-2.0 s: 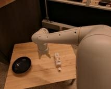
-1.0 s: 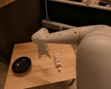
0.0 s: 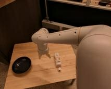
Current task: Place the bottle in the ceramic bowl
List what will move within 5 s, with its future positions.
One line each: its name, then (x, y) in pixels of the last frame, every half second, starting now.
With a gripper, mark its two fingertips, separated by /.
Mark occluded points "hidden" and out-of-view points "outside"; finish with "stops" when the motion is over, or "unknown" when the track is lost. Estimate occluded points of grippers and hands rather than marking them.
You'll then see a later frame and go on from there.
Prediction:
small white-capped bottle: (58, 61) (58, 61) (58, 61) (58, 61) (58, 61) (58, 61) (58, 61) (58, 61) (57, 61) (56, 60) (45, 59)
robot's right gripper: (39, 58)/(50, 57) (40, 57)/(50, 56) (46, 51)/(57, 50) (48, 50)/(58, 48) (49, 52)/(59, 50) (52, 57)/(61, 55) (53, 61)/(62, 58) (54, 62)/(62, 60) (54, 62)/(62, 61) (55, 62)/(57, 62) (48, 60)/(49, 59)

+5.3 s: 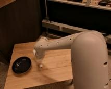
small white-capped bottle: (38, 58) (29, 58) (20, 58) (22, 60) (22, 64) (22, 65) stops
robot's right gripper: (39, 59)/(41, 58) (23, 58)/(25, 57) (18, 61)/(24, 59) (18, 65)/(28, 60) (19, 65)/(29, 61) stops

